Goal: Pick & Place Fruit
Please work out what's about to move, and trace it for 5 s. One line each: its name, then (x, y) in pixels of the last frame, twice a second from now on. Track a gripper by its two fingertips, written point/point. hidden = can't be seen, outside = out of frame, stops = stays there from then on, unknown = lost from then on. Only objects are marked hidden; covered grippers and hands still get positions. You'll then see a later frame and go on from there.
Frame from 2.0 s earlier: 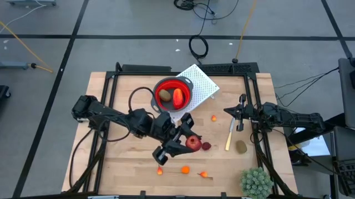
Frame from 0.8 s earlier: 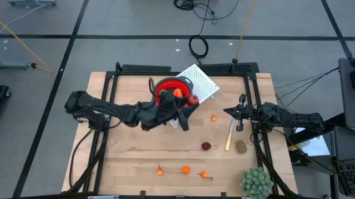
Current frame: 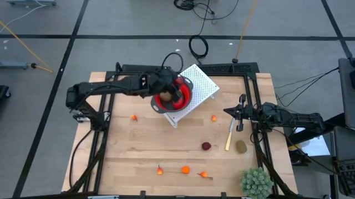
red pomegranate: (178, 82) (174, 86) (172, 88) (172, 90) stops
robot's left gripper: (177, 78)/(181, 84) (170, 83)/(174, 89) (170, 84)/(173, 89) (171, 85)/(174, 92) (171, 83)/(175, 91) (174, 81)/(179, 88) (175, 94)/(180, 101) (180, 103)/(182, 113) (181, 109)/(183, 119) (166, 111)/(166, 121) (148, 112)/(146, 122)
robot's right gripper: (223, 110)/(223, 110) (223, 110)/(223, 110) (223, 110)/(223, 110) (223, 110)/(223, 110) (224, 110)/(224, 110) (225, 110)/(225, 110) (226, 117)/(226, 117) (226, 120)/(226, 120) (227, 121)/(227, 121) (220, 119)/(220, 119) (208, 122)/(208, 122)

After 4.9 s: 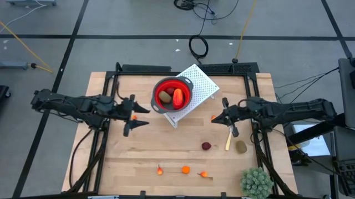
robot's left gripper: (151, 112)/(149, 123) (141, 113)/(140, 123) (135, 115)/(133, 125) (132, 117)/(129, 126) stops
robot's right gripper: (211, 121)/(211, 121) (201, 129)/(201, 129) (198, 141)/(198, 141) (201, 149)/(201, 149) (207, 151)/(206, 148) (207, 150)/(205, 143) (207, 151)/(206, 143) (206, 150)/(205, 140) stops

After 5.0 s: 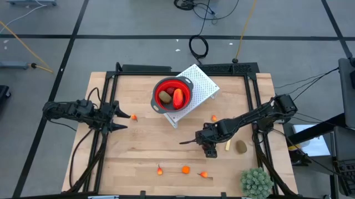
dark purple fruit: hidden hidden hidden (199, 145) (194, 133) (192, 120) (192, 112) (191, 114) (191, 108) (189, 94) (183, 89)
robot's right gripper: (205, 151)/(204, 139) (206, 152)/(205, 140) (206, 150)/(205, 141) (199, 151)/(199, 144) (189, 136)/(189, 131) (188, 119)/(187, 117) (190, 111)/(187, 111) (189, 119)/(187, 115) (186, 113)/(187, 106) (188, 91)/(191, 85) (184, 81)/(188, 75)

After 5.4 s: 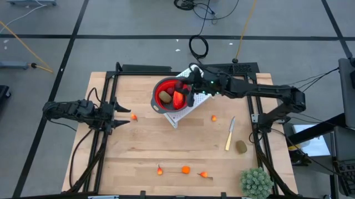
dark purple fruit: (179, 85) (180, 87) (180, 90) (181, 88) (181, 86) (184, 91) stops
robot's right gripper: (175, 89)/(177, 83) (176, 97)/(178, 91) (176, 97)/(178, 90) (178, 91)/(180, 85) (177, 90)/(180, 84) (177, 90)/(180, 82) (187, 97)/(188, 92) (199, 117)/(199, 117) (216, 132)/(216, 132) (234, 130)/(234, 130) (235, 133)/(238, 130)

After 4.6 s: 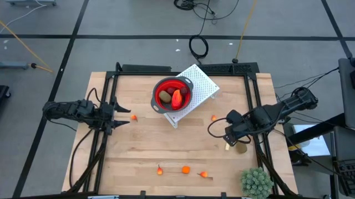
brown kiwi: (241, 146) (241, 146) (241, 146) (241, 146) (241, 146) (240, 147) (230, 149) (218, 152) (206, 155) (197, 135) (198, 117)
robot's right gripper: (235, 130)/(235, 130) (234, 134)/(239, 130) (239, 142)/(246, 134) (243, 148)/(251, 139) (240, 149)/(249, 141) (238, 148)/(246, 142) (238, 151)/(244, 147) (229, 161)/(235, 158) (200, 155)/(203, 154) (192, 133)/(192, 130) (194, 119)/(196, 112)

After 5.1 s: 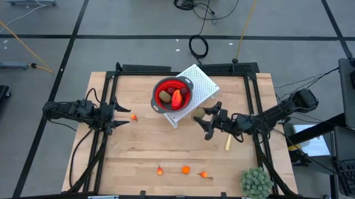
brown kiwi: (198, 114) (200, 102) (201, 97) (196, 88) (188, 80) (185, 79) (181, 85) (178, 92) (177, 99) stops
robot's left gripper: (131, 112)/(130, 122) (131, 112)/(130, 122) (131, 112)/(130, 121) (131, 112)/(130, 121) (131, 112)/(130, 121) (131, 112)/(130, 121) (130, 101)/(129, 110) (149, 106)/(148, 115) (164, 101)/(165, 110) (167, 86)/(168, 98) (167, 85)/(168, 97)
robot's right gripper: (194, 116)/(197, 108) (195, 104)/(200, 95) (195, 100)/(201, 92) (188, 90)/(194, 82) (184, 80)/(188, 72) (180, 82)/(183, 74) (176, 87)/(179, 79) (174, 95)/(176, 86) (173, 102)/(174, 93) stops

